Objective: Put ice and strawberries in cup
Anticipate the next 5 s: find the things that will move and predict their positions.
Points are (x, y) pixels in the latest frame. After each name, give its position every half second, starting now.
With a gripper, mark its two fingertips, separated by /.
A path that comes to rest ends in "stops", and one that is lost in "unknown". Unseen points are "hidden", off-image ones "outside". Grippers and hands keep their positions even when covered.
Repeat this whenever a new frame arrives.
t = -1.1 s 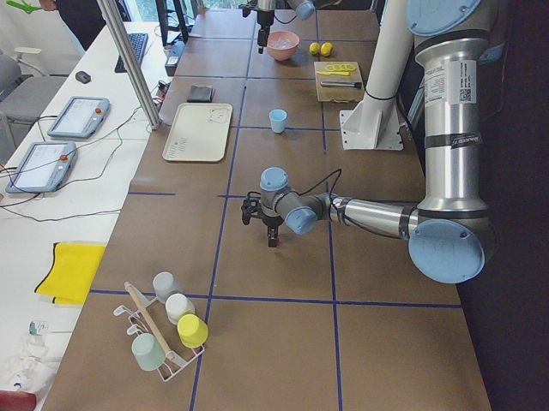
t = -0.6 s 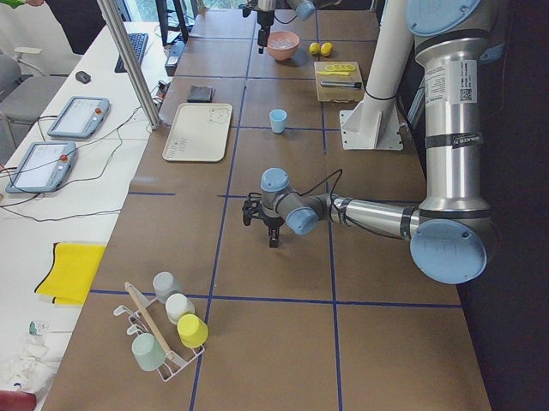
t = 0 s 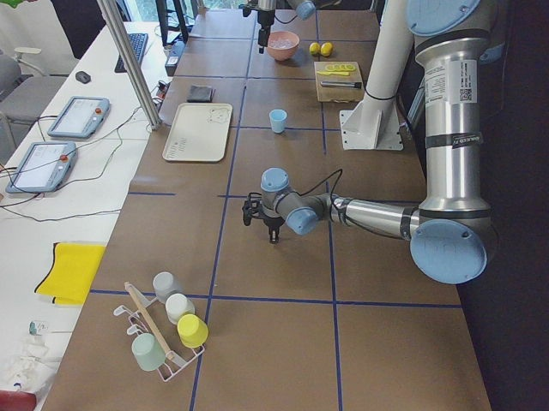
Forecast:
right gripper: (274, 243)/(274, 240) (272, 195)/(272, 193) (272, 153)/(272, 151) (276, 122)/(276, 119) (278, 114)/(278, 111) (269, 130)/(269, 125) (252, 155)/(253, 150) (231, 183)/(228, 178) (239, 209)/(235, 203) (256, 233)/(252, 227) (273, 257)/(269, 251)

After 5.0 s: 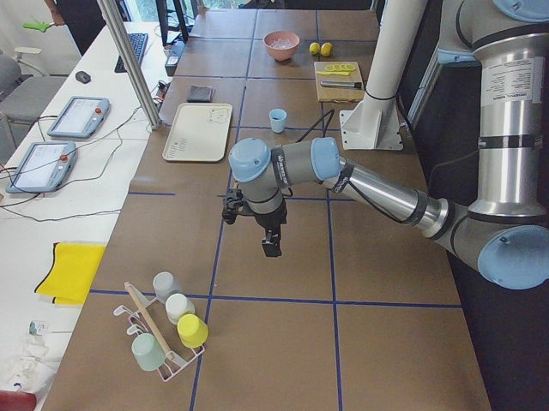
right gripper: (274, 257)/(269, 251) (271, 261)/(268, 255) (269, 265)/(266, 259) (266, 269)/(264, 263) (265, 272)/(263, 266) (264, 273)/(262, 267) (265, 279)/(263, 272) (267, 285)/(265, 279) (261, 294)/(260, 286) (257, 300)/(256, 291) (253, 302)/(254, 293)

